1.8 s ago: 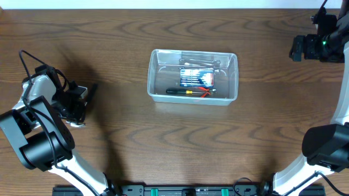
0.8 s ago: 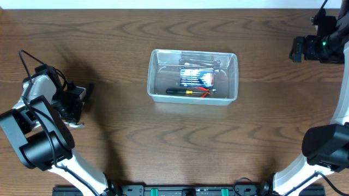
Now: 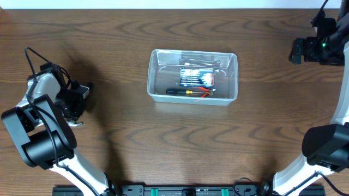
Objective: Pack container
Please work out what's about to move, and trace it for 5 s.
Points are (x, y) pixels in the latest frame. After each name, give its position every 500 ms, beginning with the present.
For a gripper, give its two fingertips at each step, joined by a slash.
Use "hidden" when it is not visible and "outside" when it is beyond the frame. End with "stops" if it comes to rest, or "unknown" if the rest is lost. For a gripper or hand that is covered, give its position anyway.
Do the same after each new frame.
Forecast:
small hammer with black grip: (81, 105) (82, 105) (128, 81) (173, 58) (189, 66) (186, 91) (186, 96) (187, 102) stops
clear plastic container: (193, 77) (193, 77) (193, 77) (193, 77) (193, 78) (193, 80) (193, 83) (193, 85) stops
silver wrench: (200, 63) (200, 63) (200, 63) (200, 63) (199, 66) (198, 70) (197, 72) stops
robot's left gripper: (79, 113)/(79, 113) (80, 112)/(81, 112) (86, 88)/(86, 88) (151, 53)/(151, 54) (180, 72)/(180, 73) (173, 93)/(173, 94) (173, 77)/(177, 99) (160, 43)/(179, 64) (99, 68)/(132, 74) (96, 109)/(128, 114) (79, 119)/(114, 118)
robot's right gripper: (290, 58)/(321, 60) (290, 58)/(322, 60) (292, 58)/(323, 60) (291, 53)/(322, 57) (288, 53)/(317, 58) (288, 53)/(318, 58) (288, 53)/(318, 58) (277, 34)/(308, 34) (257, 42)/(289, 43) (254, 90)/(287, 92) (258, 132)/(290, 134)

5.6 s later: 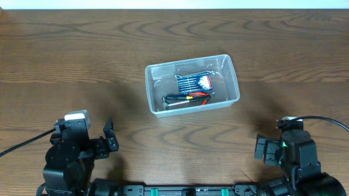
robot's left gripper: (79, 119)/(113, 118) (79, 119)/(113, 118) (78, 119)/(113, 118) (78, 119)/(113, 118) (78, 119)/(113, 118) (81, 131)/(114, 130) (88, 109)/(120, 110) (101, 108)/(130, 112) (107, 108)/(136, 114) stops
robot's right gripper: (259, 136)/(291, 138) (255, 117)/(286, 115) (255, 110)/(286, 108) (252, 110)/(284, 108) stops

